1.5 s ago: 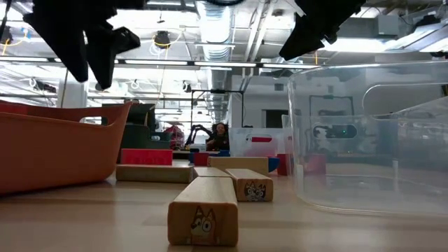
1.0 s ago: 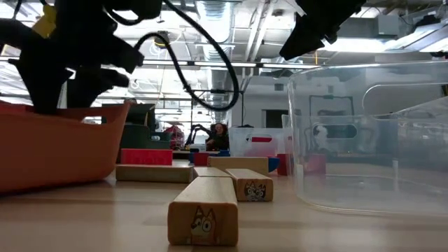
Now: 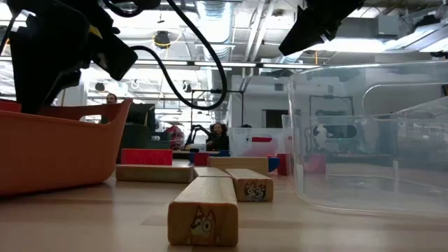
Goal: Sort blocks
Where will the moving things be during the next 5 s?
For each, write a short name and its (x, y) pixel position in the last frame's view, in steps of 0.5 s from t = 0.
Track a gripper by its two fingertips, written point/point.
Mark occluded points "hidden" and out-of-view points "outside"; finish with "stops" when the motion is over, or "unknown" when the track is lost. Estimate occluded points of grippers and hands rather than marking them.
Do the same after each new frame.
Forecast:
orange plastic bin: (46, 147) (46, 147) (46, 147) (47, 146) (52, 141) (57, 136) (62, 132) (53, 141) (51, 149) stops
robot's left gripper: (25, 119)/(20, 115) (67, 117)/(53, 114) (88, 118)/(64, 114) (81, 116)/(81, 116) (84, 117)/(83, 117) (79, 116)/(78, 116) (75, 116)/(71, 114) (73, 116)/(72, 115) (72, 116)/(69, 115) (97, 78)/(85, 73) (97, 107)/(85, 107)

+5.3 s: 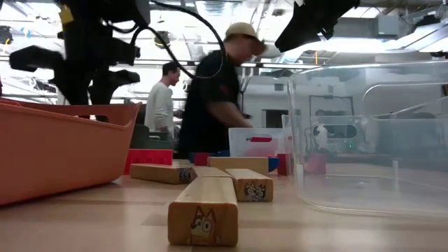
blue rectangular block: hidden hidden hidden hidden (147, 97) (182, 50) (205, 24) (208, 18) (208, 18) (206, 22) (279, 67)
robot's left gripper: (100, 123)/(88, 124) (108, 136)/(81, 139) (101, 153)/(82, 156) (100, 153)/(91, 154) (136, 102)/(130, 103) (177, 54)/(175, 54) (199, 32)/(198, 31) (199, 29)/(198, 27) (199, 27)/(198, 25) (190, 46)/(188, 44) (155, 79)/(151, 80)
robot's right gripper: (275, 45)/(281, 49) (275, 45)/(281, 48) (275, 45)/(280, 48) (275, 45)/(280, 48) (275, 46)/(281, 49) (253, 16)/(258, 23) outside outside/(204, 2) (197, 11)/(203, 14) (198, 16)/(200, 17) (268, 65)/(268, 66)

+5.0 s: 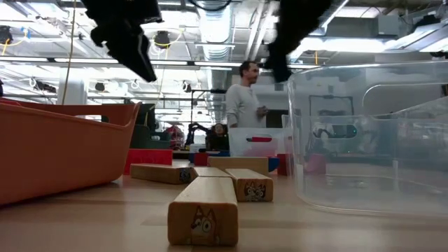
blue rectangular block: (279, 67) (356, 95) (396, 146) stops
blue rectangular block: (204, 158) (204, 158) (204, 158) (204, 158) (204, 158) (204, 158) (204, 158) (204, 158) (204, 158) (204, 158) (200, 139)
robot's left gripper: (155, 79)/(151, 80) (161, 80)/(157, 81) (148, 65)/(144, 64) (149, 81)/(146, 81) (186, 108)/(185, 109) (203, 137)/(203, 136) (202, 148)/(201, 151) (202, 149)/(201, 152) (201, 149)/(199, 153) (203, 155)/(201, 158) (196, 139)/(195, 140)
robot's right gripper: (268, 65)/(268, 66) (329, 79)/(325, 86) (341, 76)/(333, 92) (297, 86)/(294, 88) (302, 106)/(304, 106) (294, 99)/(297, 100) (296, 74)/(299, 79) stops

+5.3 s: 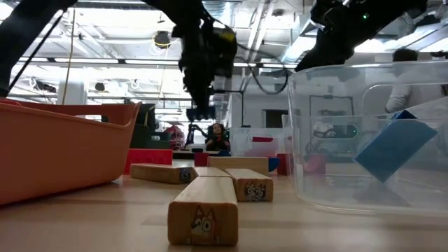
blue rectangular block: (396, 146) (396, 146) (396, 146) (396, 146) (396, 146) (396, 146) (396, 146) (396, 146) (396, 148) (397, 159) (397, 167)
blue rectangular block: (201, 113) (197, 79) (191, 65) (188, 62) (190, 60) (197, 61) (219, 61) (281, 87) (337, 117) (334, 142) (331, 162)
robot's left gripper: (202, 114)/(200, 112) (205, 81)/(199, 72) (195, 68)/(187, 57) (191, 65)/(183, 52) (196, 64)/(188, 52) (202, 64)/(194, 51) (202, 79)/(193, 61) (166, 76)/(153, 63) (146, 78)/(134, 69) stops
robot's right gripper: (294, 71)/(296, 75) (263, 32)/(262, 31) (215, 47)/(216, 40) (199, 57)/(200, 49) (196, 61)/(197, 54) (198, 64)/(199, 61) (217, 66)/(216, 64) (314, 49)/(310, 53) (346, 111)/(337, 115) (324, 67)/(317, 77) (308, 108)/(308, 109)

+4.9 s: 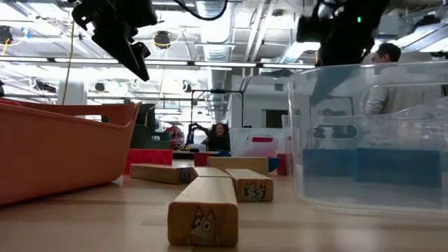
blue rectangular block: (397, 167) (397, 167) (397, 167) (397, 167) (397, 167) (397, 167) (397, 167) (404, 168) (409, 168) (408, 168) (404, 167)
clear plastic bin: (382, 139) (382, 139) (382, 139) (382, 139) (382, 139) (382, 139) (382, 139) (390, 139) stops
robot's left gripper: (146, 78)/(137, 71) (146, 78)/(137, 72) (142, 81)/(133, 74) (140, 82)/(131, 75) (140, 82)/(130, 75) (140, 82)/(131, 75) (140, 82)/(131, 74) (139, 82)/(130, 75) (139, 82)/(130, 75) stops
robot's right gripper: (312, 103)/(311, 104) (300, 136)/(304, 135) (275, 155)/(278, 152) (279, 168)/(281, 164) (291, 154)/(291, 154) (300, 125)/(301, 126) (318, 150)/(316, 149) (321, 162)/(320, 160) (315, 138)/(315, 139) (341, 159)/(329, 151) (340, 164)/(333, 157)

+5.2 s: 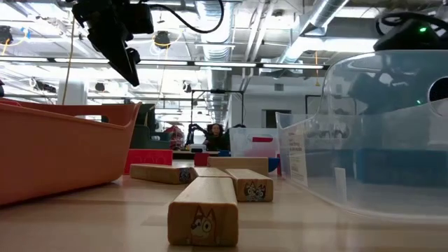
blue rectangular block: (402, 167) (393, 167) (389, 167) stops
red studded brick: hidden hidden hidden (320, 132) (258, 34) (206, 31) (180, 29) (179, 28) (168, 36) (158, 45) (137, 49)
robot's left gripper: (136, 84)/(130, 75) (136, 84)/(129, 75) (137, 83)/(131, 74) (179, 53)/(169, 47) (197, 37)/(190, 32) (188, 59)/(181, 53) (192, 45)/(181, 41) (193, 37)/(188, 37) (192, 38)/(188, 37) (176, 42)/(171, 41) (104, 46)/(84, 34)
robot's right gripper: (337, 161)/(332, 156) (325, 171)/(323, 163) (325, 175)/(324, 172) (320, 137)/(320, 137) (262, 40)/(263, 42) (208, 31)/(209, 32) (191, 36)/(193, 36) (196, 45)/(198, 45) (197, 48)/(199, 48) (227, 51)/(231, 54) (249, 86)/(255, 84)

